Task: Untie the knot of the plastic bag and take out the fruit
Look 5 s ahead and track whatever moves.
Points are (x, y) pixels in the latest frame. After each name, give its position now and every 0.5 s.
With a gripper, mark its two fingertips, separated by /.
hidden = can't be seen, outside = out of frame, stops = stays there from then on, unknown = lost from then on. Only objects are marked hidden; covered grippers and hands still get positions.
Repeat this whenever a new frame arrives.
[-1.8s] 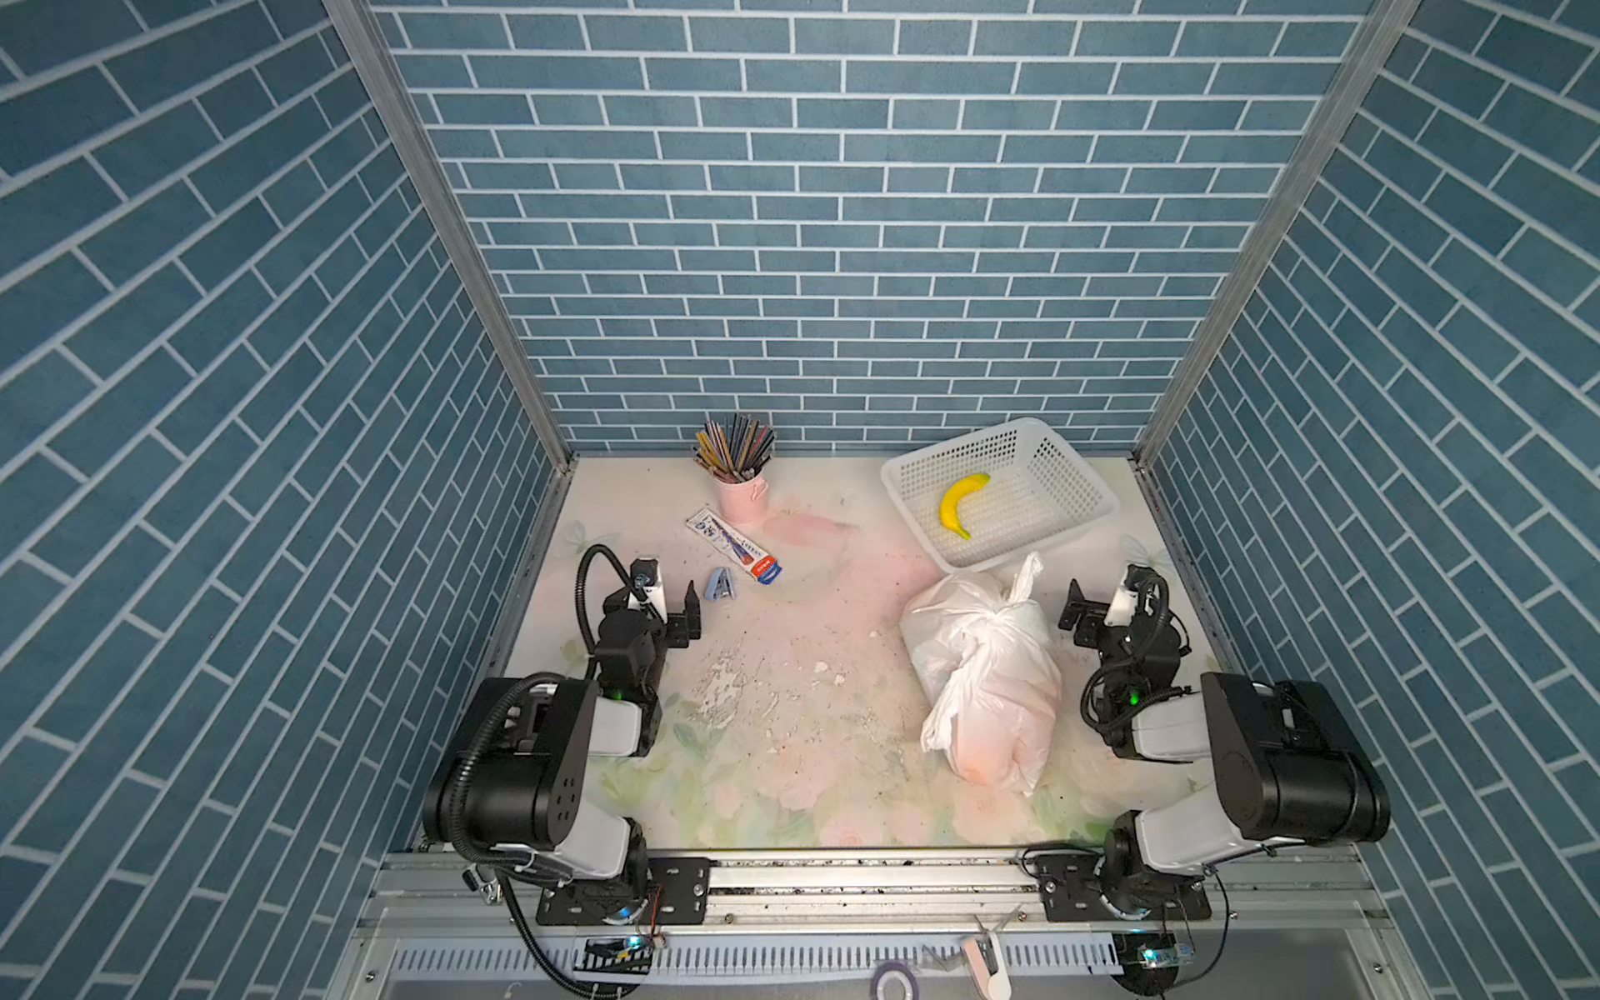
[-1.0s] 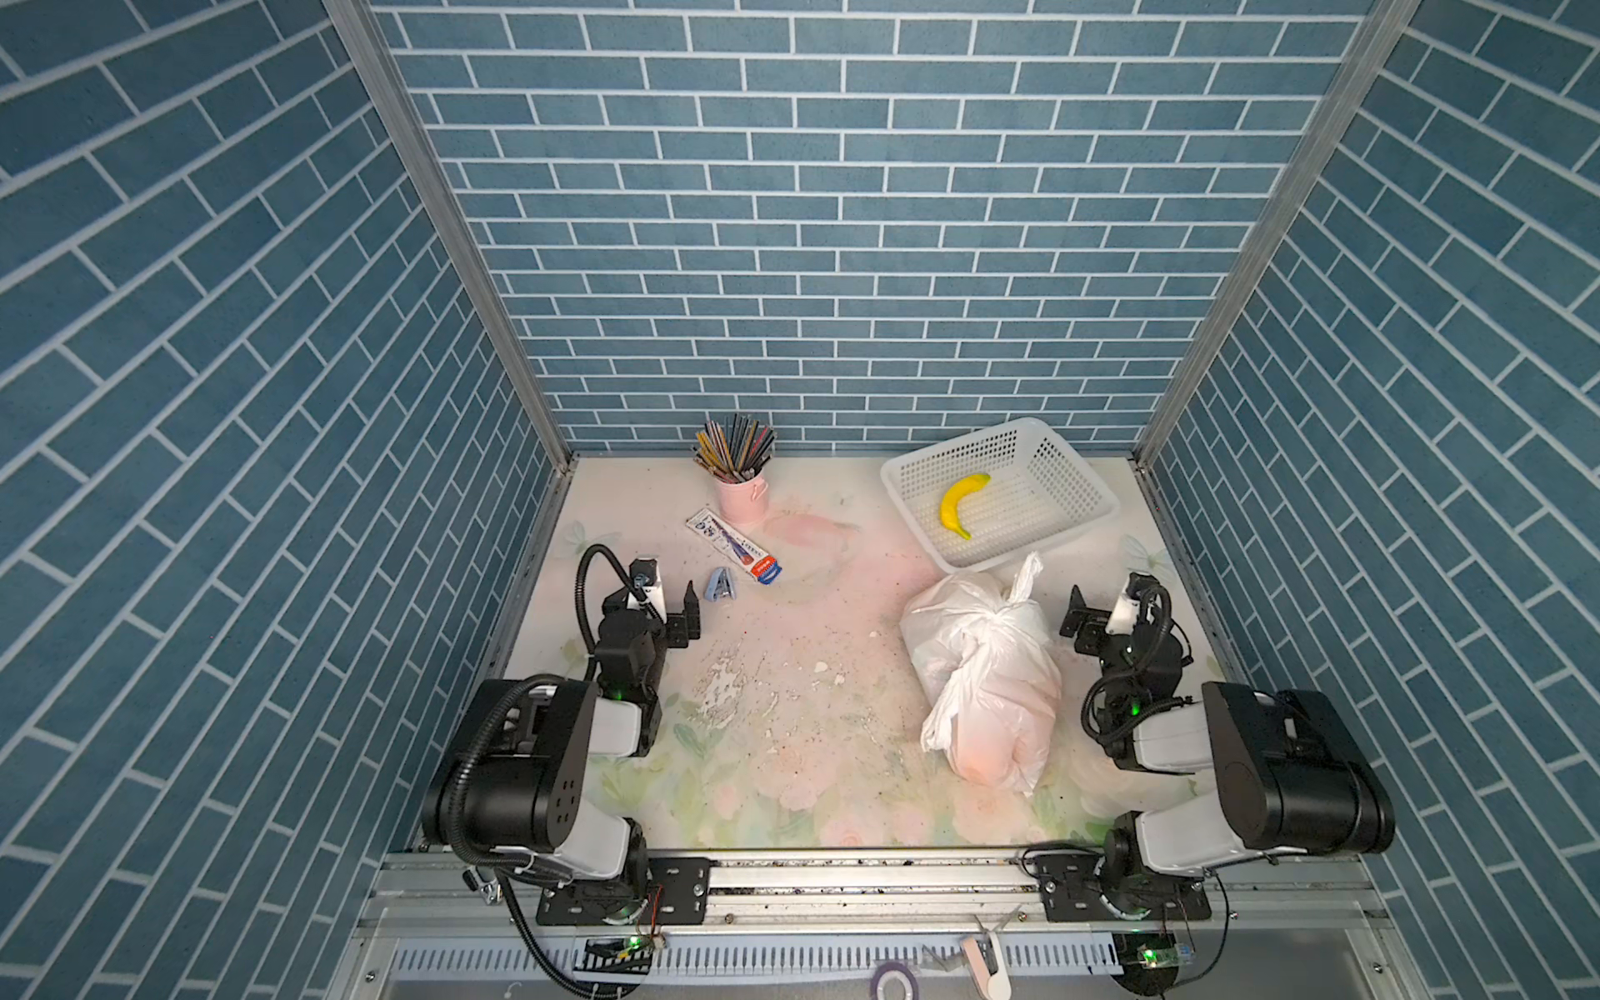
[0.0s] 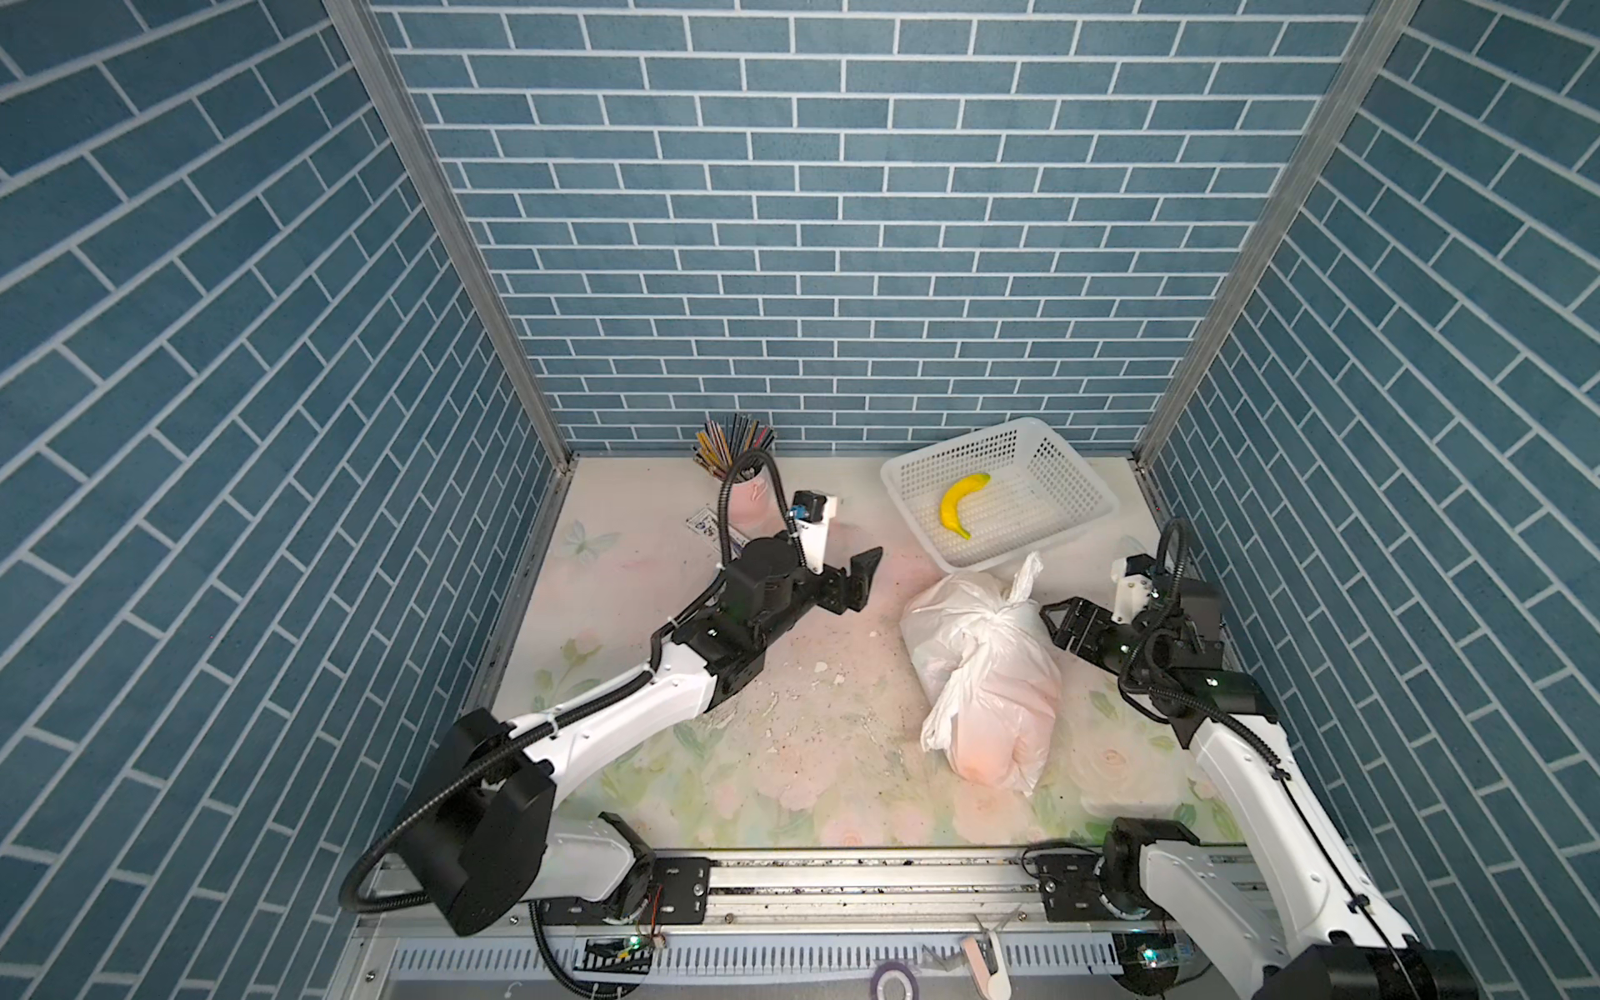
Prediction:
white plastic bag: (985, 675) (985, 675) (983, 677) (973, 674) (963, 670) (958, 669) (959, 673) (960, 677) (956, 675) (947, 671) (930, 660)
left gripper: (883, 547)/(870, 572) (972, 620)/(952, 642) (968, 630)/(960, 637) (938, 617)/(931, 625) (908, 603)/(902, 612) (897, 596)/(892, 606) (916, 599)/(909, 609) (934, 602)/(927, 612) (917, 595)/(911, 605) (888, 585)/(883, 595) (863, 570)/(857, 580)
right gripper: (1043, 607)/(1052, 630) (995, 630)/(1012, 652) (988, 640)/(995, 650) (1000, 642)/(1007, 652) (1013, 644)/(1018, 654) (1012, 644)/(1017, 654) (992, 641)/(998, 651) (972, 638)/(979, 648) (971, 633)/(979, 643) (980, 627)/(987, 637) (1017, 627)/(1023, 637)

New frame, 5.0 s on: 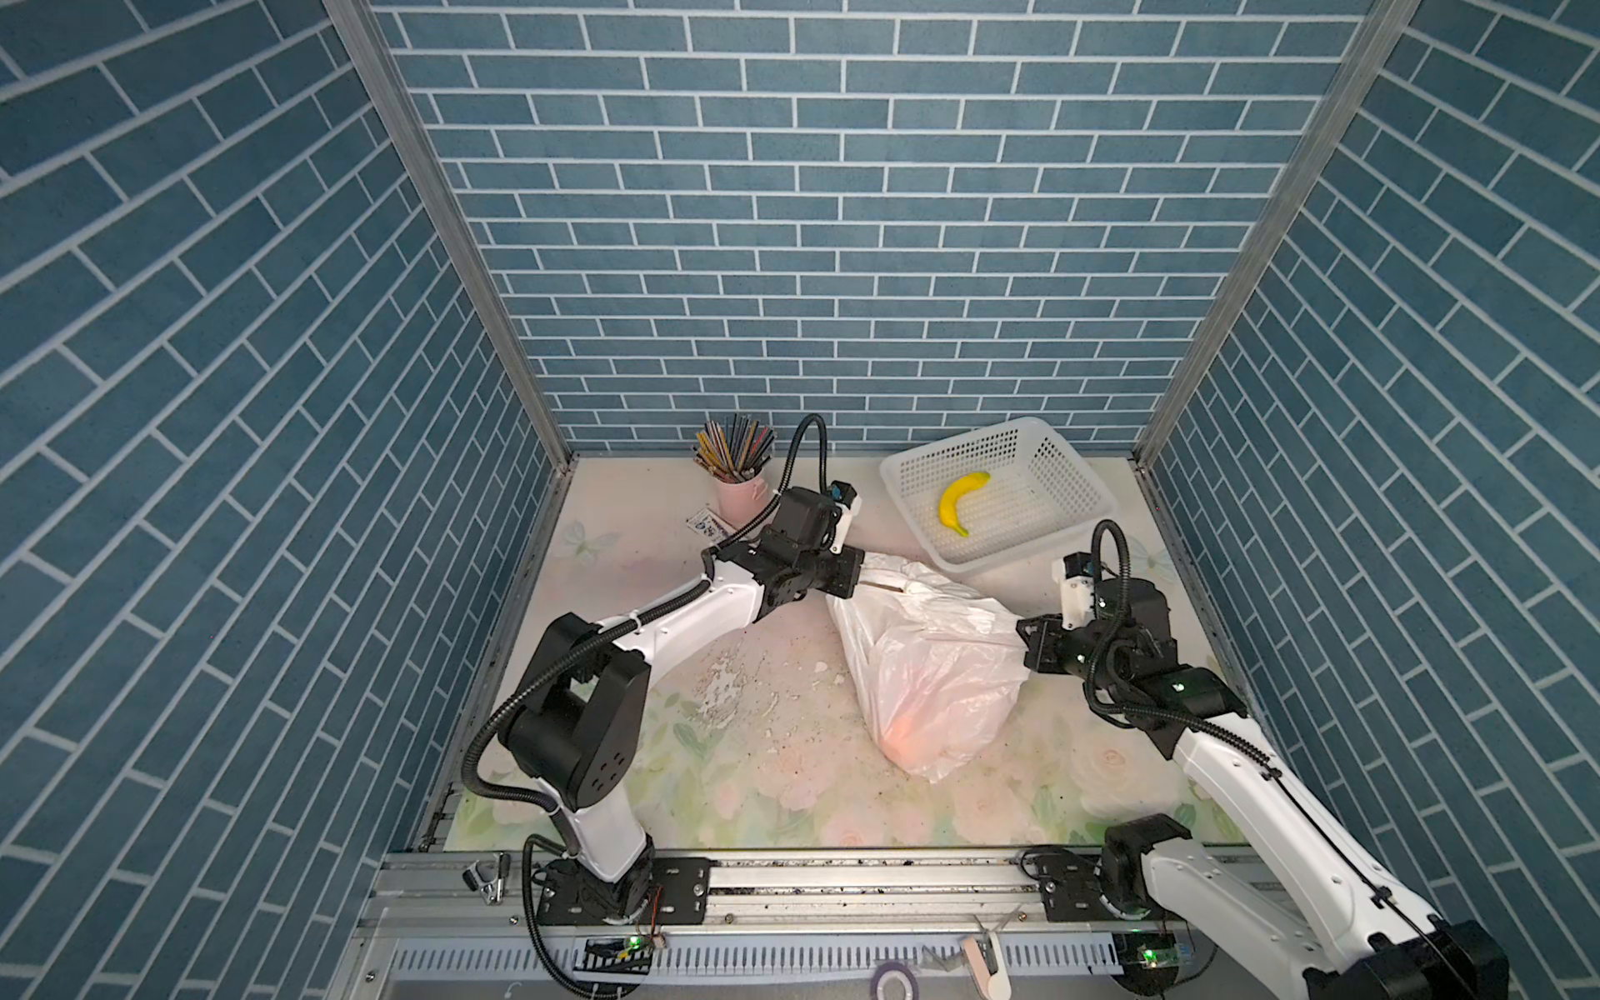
white plastic bag: (930, 660) (925, 660) (920, 663) (917, 664) (915, 661) (915, 654) (906, 646) stops
left gripper: (863, 570)/(857, 580) (880, 535)/(865, 557) (894, 566)/(881, 586) (900, 581)/(889, 596) (889, 567)/(882, 577) (864, 545)/(856, 555) (836, 531)/(829, 541) (875, 542)/(852, 565) (897, 575)/(876, 594) (908, 588)/(897, 598) (877, 551)/(870, 559)
right gripper: (1017, 627)/(1023, 637) (988, 575)/(1005, 602) (964, 600)/(980, 621) (951, 619)/(963, 634) (956, 625)/(963, 635) (976, 632)/(983, 642) (989, 646)/(997, 656) (970, 607)/(990, 635) (948, 619)/(966, 640) (937, 629)/(948, 641) (952, 632)/(959, 642)

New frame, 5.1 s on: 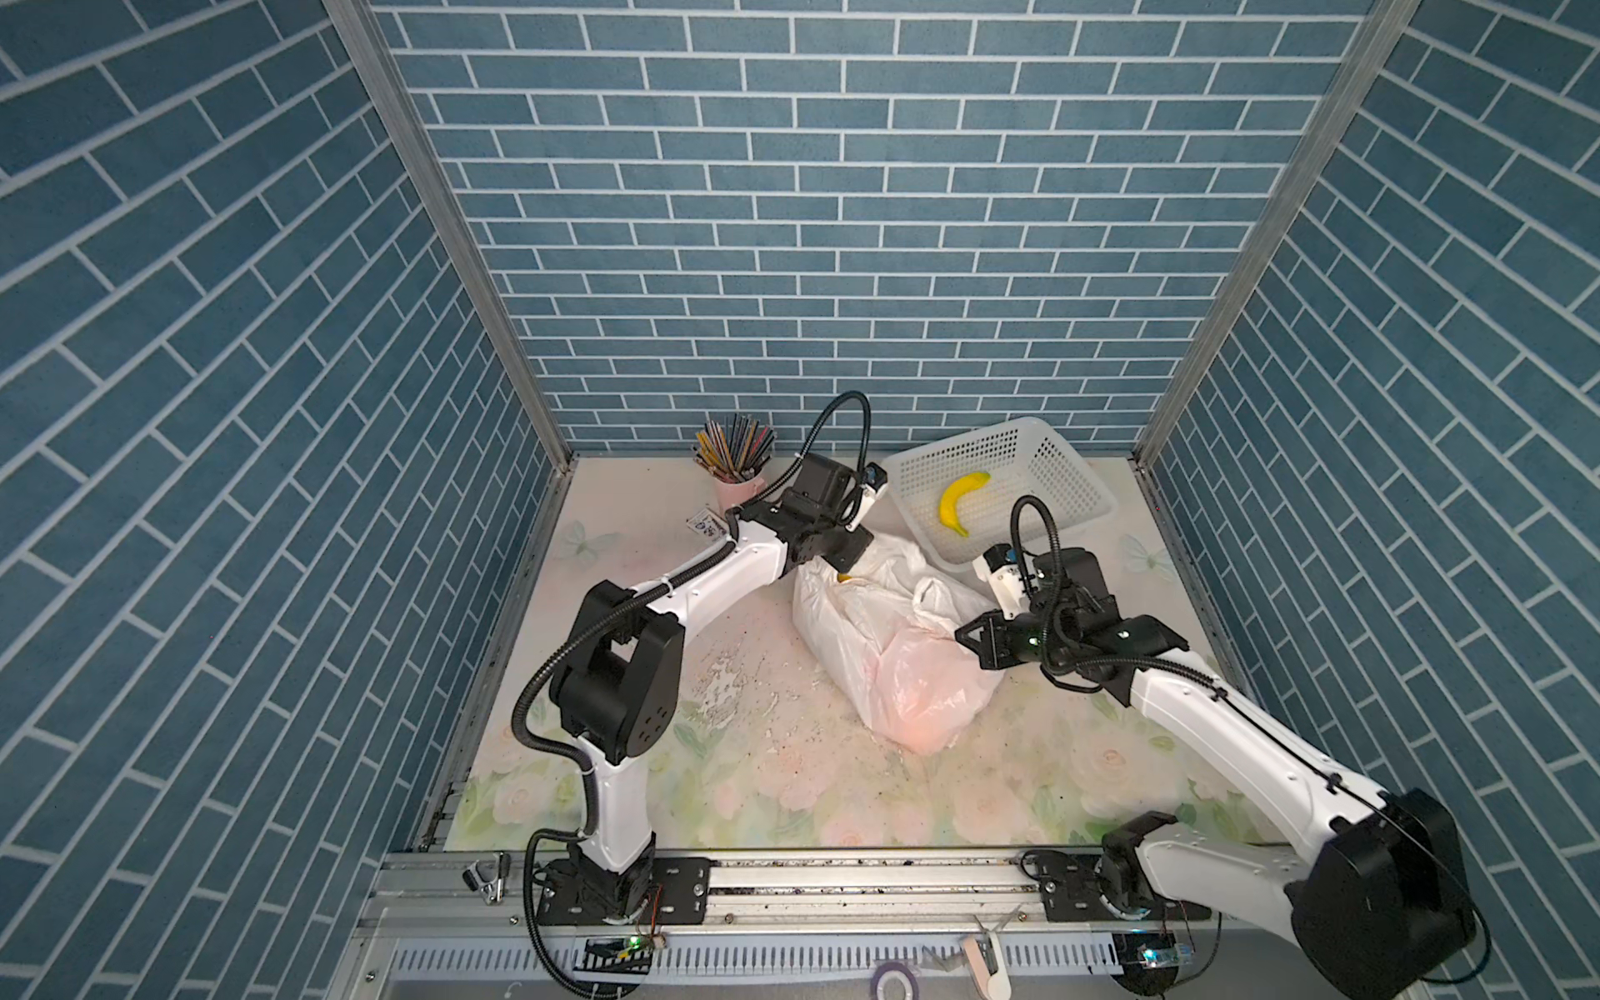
left gripper: (870, 542)/(863, 550) (844, 498)/(838, 510) (824, 525)/(816, 547) (847, 557)/(835, 582) (908, 595)/(892, 615) (877, 615)/(870, 623) (812, 662)/(810, 672) (841, 605)/(830, 630) (896, 595)/(877, 622) (897, 574)/(888, 588) (858, 544)/(852, 554)
right gripper: (955, 632)/(963, 642) (956, 667)/(966, 679) (937, 626)/(957, 651) (919, 609)/(943, 637) (903, 612)/(925, 635) (930, 612)/(937, 623) (1005, 560)/(1008, 570) (1000, 549)/(1011, 574) (1002, 577)/(1022, 610) (972, 627)/(1000, 661) (909, 665)/(939, 689)

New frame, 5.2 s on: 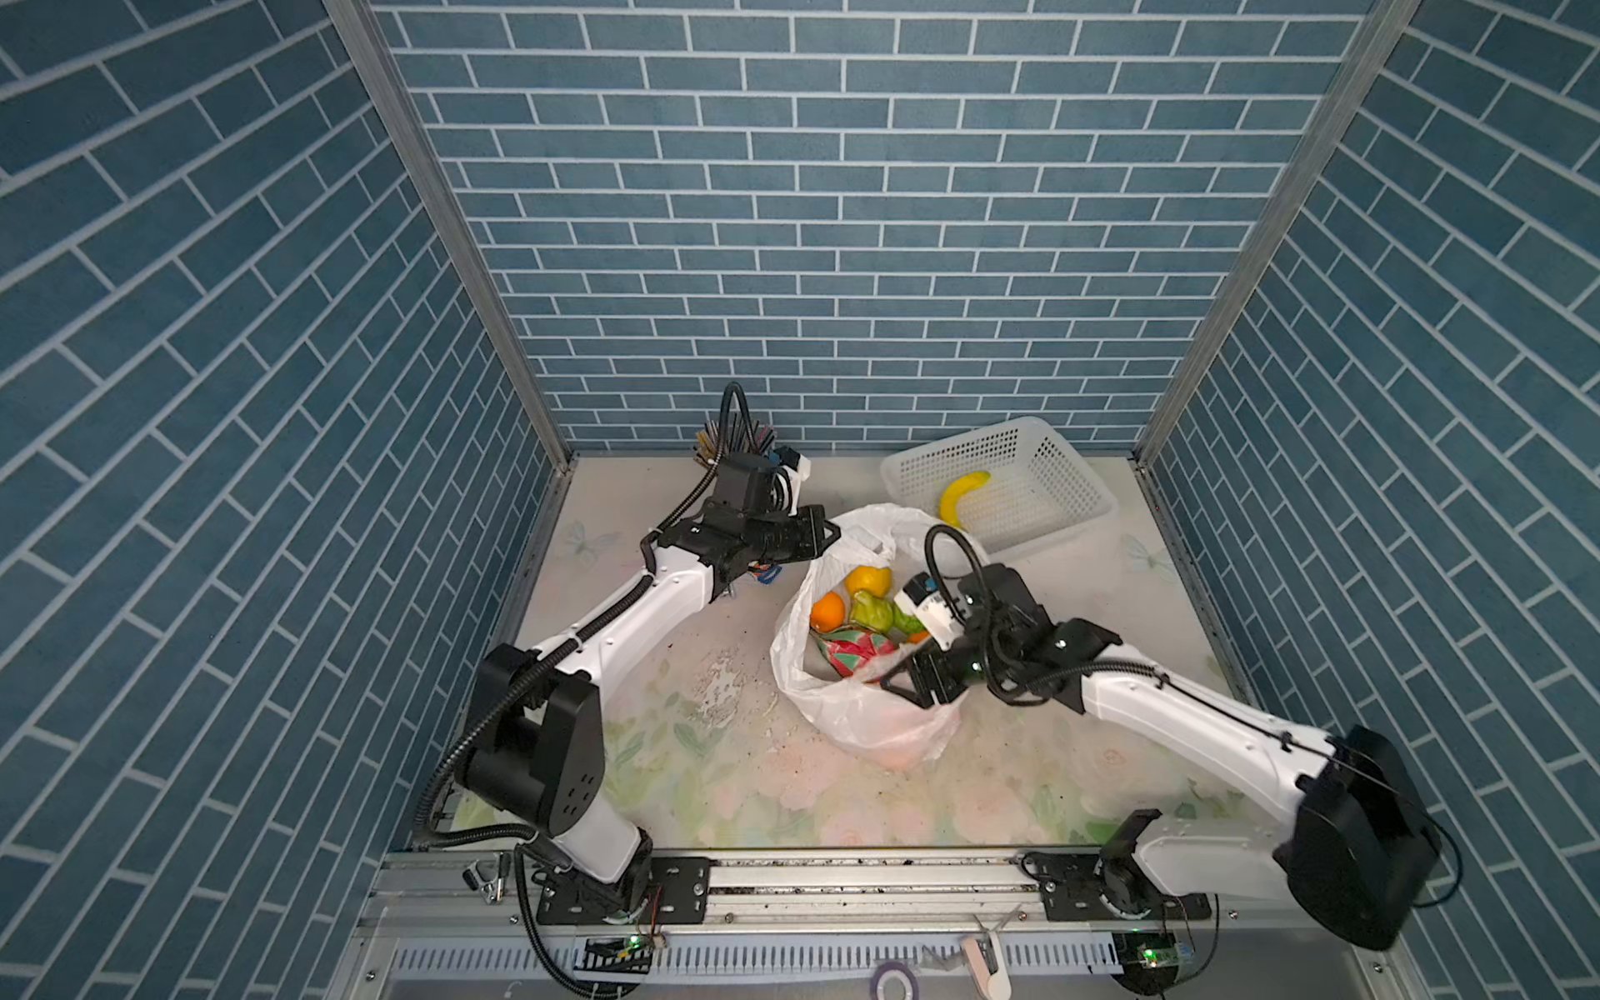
white plastic bag: (875, 640) (876, 654) (890, 653) (894, 662) (903, 677) (901, 680) (896, 679) (893, 673) stops
red dragon fruit: (860, 657) (867, 668) (854, 662) (857, 667) (863, 673) (859, 669) (853, 664) (852, 663) (867, 667) (888, 644) (904, 607)
left gripper: (840, 530)/(835, 537) (836, 540)/(829, 551) (829, 572)/(817, 594) (824, 640)/(814, 658) (827, 668)/(822, 678) (822, 661)/(817, 671) (813, 656)/(808, 666) (811, 644)/(806, 654) (822, 614)/(817, 624) (824, 604)/(818, 617) (831, 591)/(820, 614)
right gripper: (880, 682)/(910, 702) (901, 778)/(938, 797) (882, 690)/(912, 717) (878, 682)/(899, 705) (877, 720)/(898, 746) (863, 666)/(881, 693) (843, 666)/(861, 694) (844, 665)/(864, 693) (868, 674)/(888, 702) (887, 657)/(910, 688) (897, 619)/(921, 657)

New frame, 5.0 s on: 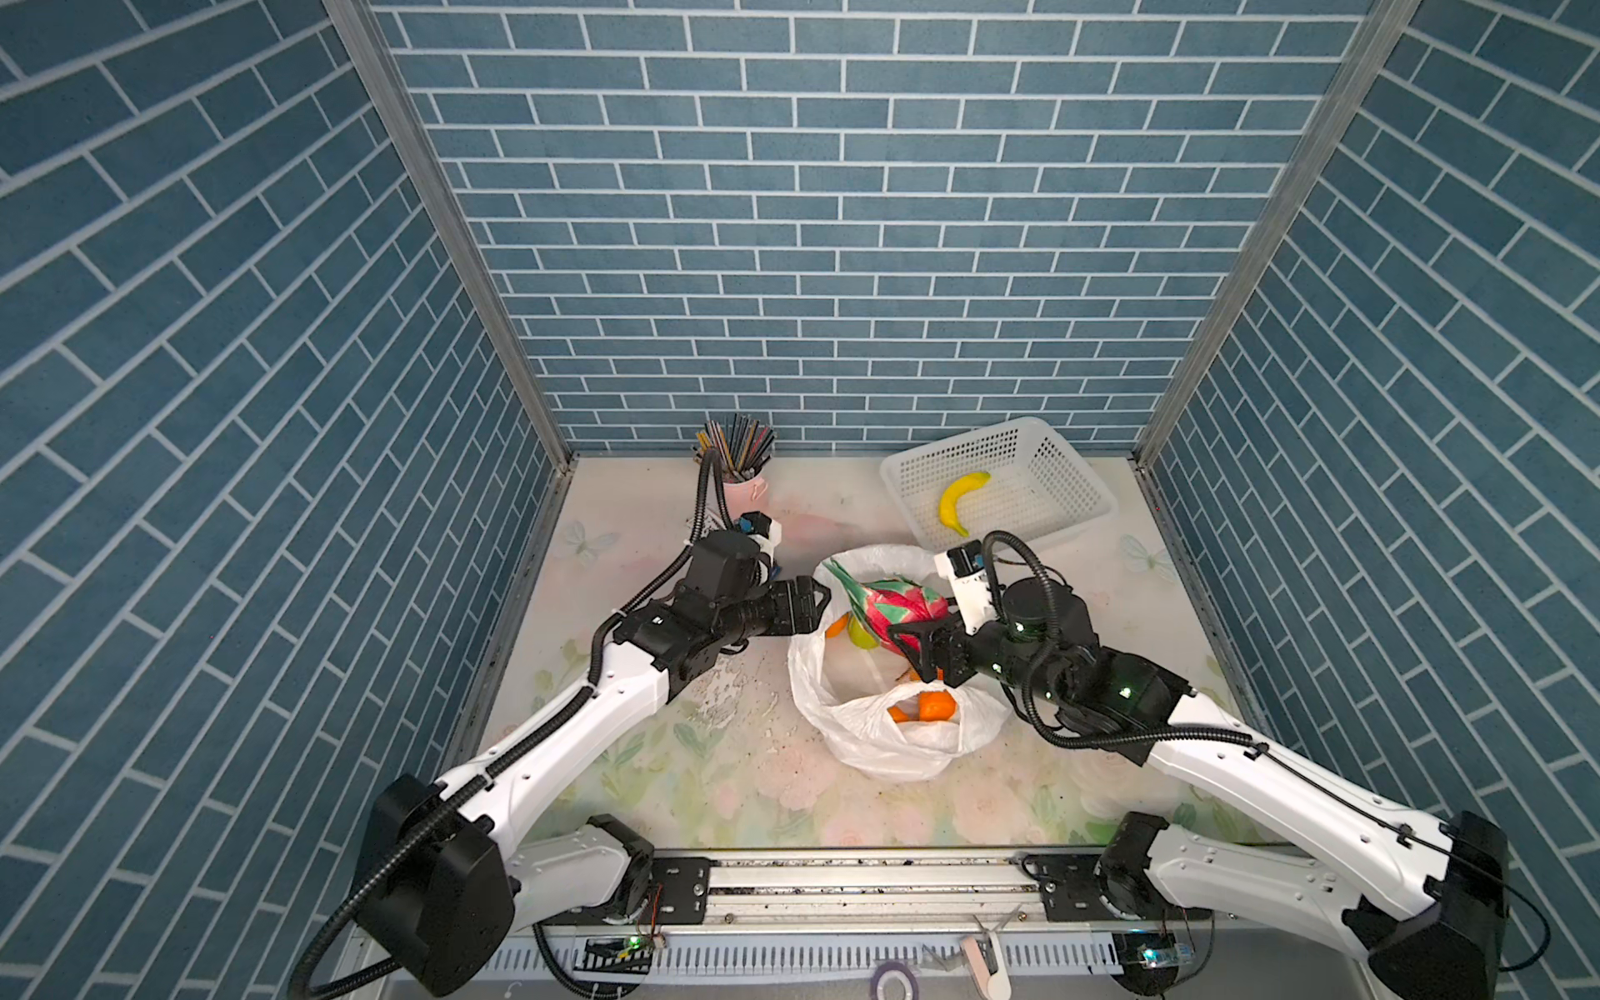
red dragon fruit: (900, 615) (968, 492) (1018, 474) (1024, 483) (1020, 486) stops
orange: (903, 715) (903, 715) (903, 715) (903, 715) (903, 715) (903, 715) (903, 715) (903, 715) (883, 725) stops
left gripper: (830, 592)/(820, 615) (843, 572)/(828, 600) (862, 562)/(843, 592) (881, 567)/(861, 597) (863, 570)/(848, 597) (832, 574)/(821, 597) (828, 597)/(817, 619) (832, 607)/(820, 630) (843, 680)/(830, 697) (837, 722)/(830, 732) (835, 749)/(828, 759)
right gripper: (892, 627)/(917, 665) (955, 505)/(970, 540) (1012, 469)/(1017, 501) (1021, 468)/(1022, 498) (1019, 452)/(1023, 482) (1013, 430)/(1023, 460) (954, 532)/(977, 568) (897, 640)/(925, 667) (890, 760)/(915, 782) (877, 730)/(900, 755) (860, 715)/(880, 737)

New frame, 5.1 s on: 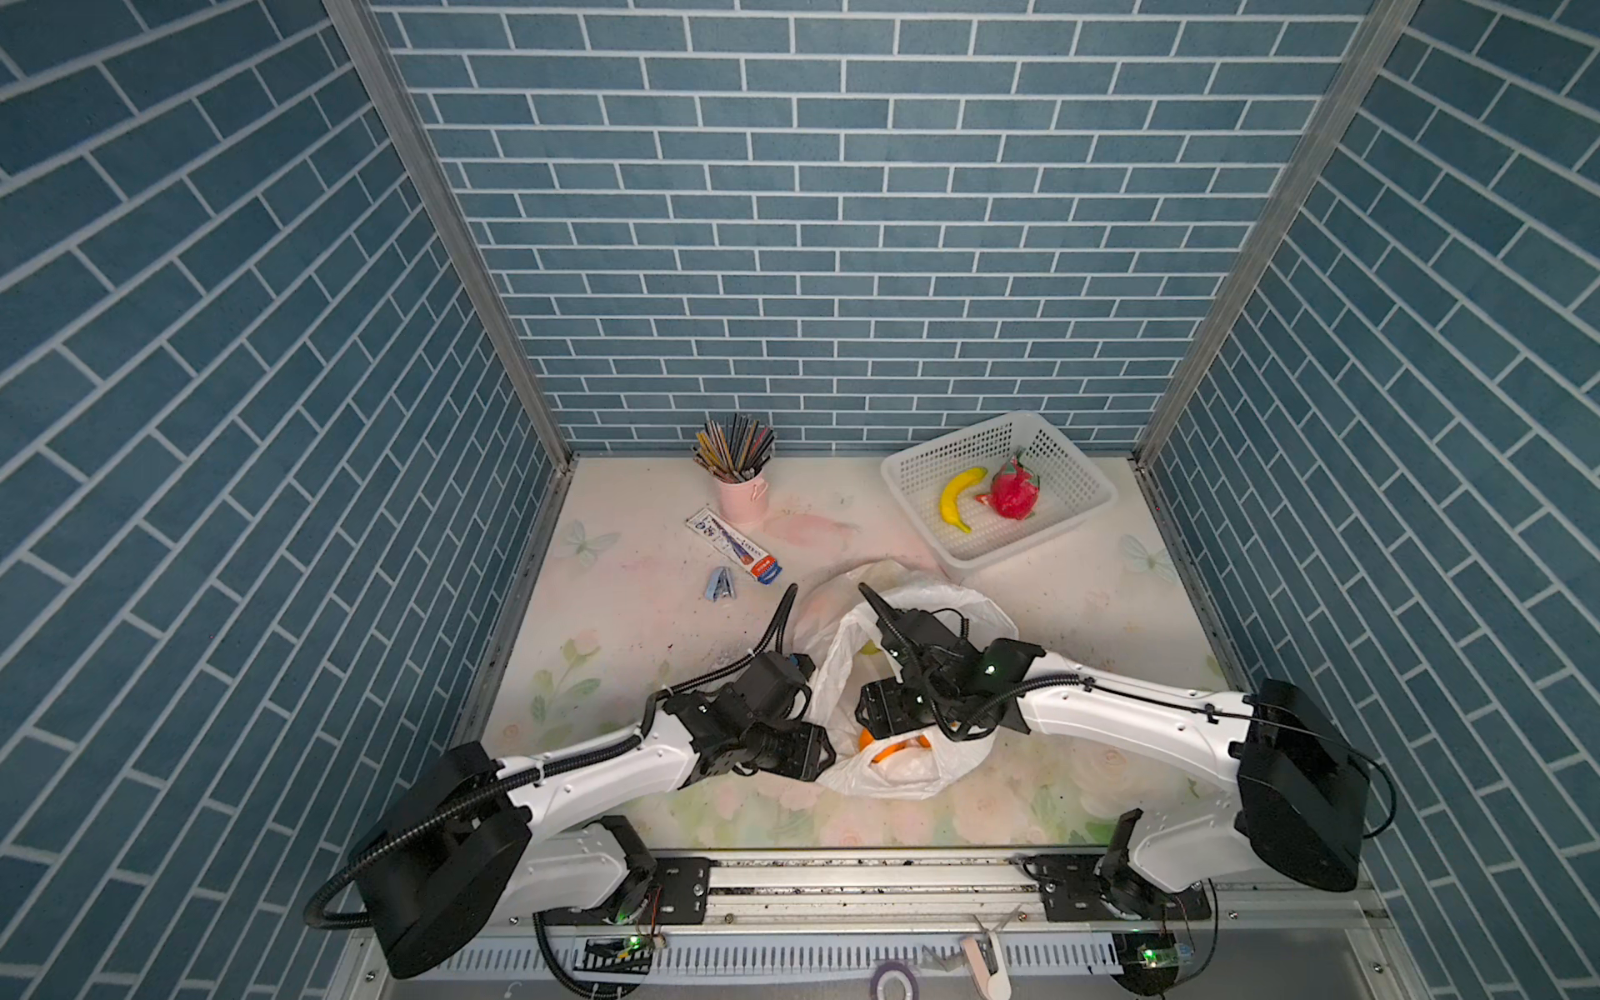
orange: (877, 737) (877, 735) (882, 718) (897, 676) (911, 655) (939, 581) (979, 497) (973, 489) (952, 496) (946, 505) (948, 530)
left gripper: (835, 752)/(828, 762) (830, 752)/(823, 762) (829, 748)/(822, 758) (834, 741)/(827, 751) (850, 705)/(838, 725) (873, 643)/(855, 674) (895, 590)/(875, 624) (905, 568)/(887, 600) (903, 557)/(888, 588) stops
right gripper: (857, 712)/(877, 735) (860, 720)/(880, 743) (869, 700)/(889, 724) (889, 656)/(909, 683) (904, 637)/(927, 670) (935, 566)/(957, 603) (979, 481)/(992, 515) (973, 472)/(984, 501) (949, 480)/(964, 506) (942, 470)/(962, 497) (952, 460)/(970, 485)

